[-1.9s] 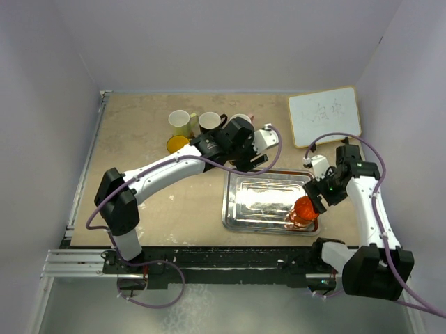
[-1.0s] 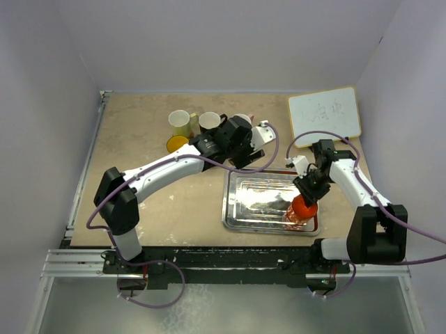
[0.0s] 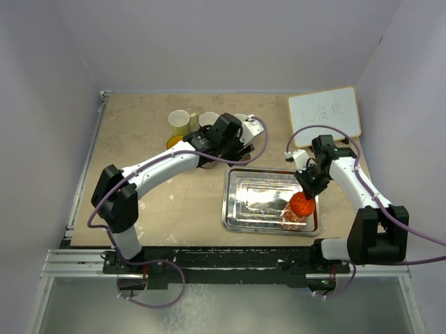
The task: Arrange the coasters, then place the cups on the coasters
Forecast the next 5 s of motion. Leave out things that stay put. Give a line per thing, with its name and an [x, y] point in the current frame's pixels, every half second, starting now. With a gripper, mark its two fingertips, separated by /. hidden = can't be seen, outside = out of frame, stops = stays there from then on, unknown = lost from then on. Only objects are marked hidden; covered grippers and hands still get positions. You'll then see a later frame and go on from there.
orange mug with black handle: [302, 205] [300, 200] [292, 174] [284, 156] [282, 148] [280, 146] [278, 144] [271, 147] [262, 143] [250, 140] [243, 147]
robot's left gripper: [227, 141]/[238, 156] [228, 142]/[239, 157] [228, 146]/[243, 160] [239, 138]/[257, 147] [254, 137]/[273, 141] [261, 139]/[275, 142] [265, 142]/[272, 144] [262, 144]/[263, 144] [251, 139]/[253, 139] [238, 134]/[239, 135] [233, 141]/[234, 142]
robot's right gripper: [306, 198]/[308, 196] [307, 199]/[308, 199] [303, 167]/[303, 167] [295, 154]/[295, 154] [293, 147]/[294, 147] [292, 146]/[292, 146] [288, 144]/[288, 144] [280, 145]/[281, 145] [272, 148]/[279, 147] [280, 147]/[288, 146] [284, 147]/[292, 145]

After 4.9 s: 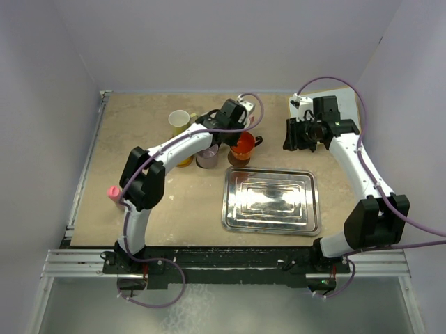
robot's left gripper: [233, 140]/[235, 140] [232, 145]/[234, 145] [231, 148]/[232, 149] [231, 147]/[232, 148] [230, 148]/[232, 149] [229, 148]/[231, 148] [229, 146]/[231, 147] [229, 147]/[231, 148] [229, 145]/[233, 146] [228, 141]/[236, 144] [208, 111]/[227, 123]
robot's right gripper: [284, 147]/[292, 145] [284, 148]/[292, 146] [284, 149]/[292, 147] [284, 151]/[292, 149] [283, 151]/[291, 149] [283, 151]/[291, 149] [283, 152]/[291, 150] [283, 153]/[291, 151] [283, 153]/[291, 151] [283, 154]/[292, 152] [283, 146]/[298, 139]

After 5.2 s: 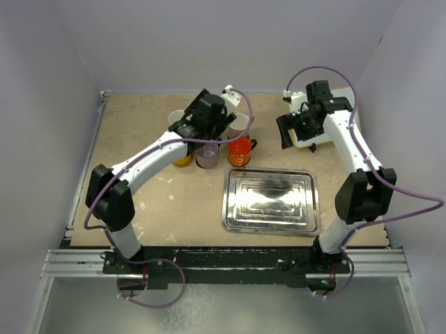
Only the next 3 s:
robot's left gripper: [196, 106]/[214, 121] [132, 86]/[157, 95] [108, 96]/[139, 98] [117, 122]/[146, 124] [116, 126]/[145, 126] [119, 131]/[148, 131] [119, 130]/[148, 131]
robot's right gripper: [283, 147]/[304, 138] [297, 135]/[320, 125] [303, 116]/[329, 107] [305, 138]/[332, 130] [306, 147]/[334, 139] [306, 150]/[334, 143] [306, 151]/[335, 144]

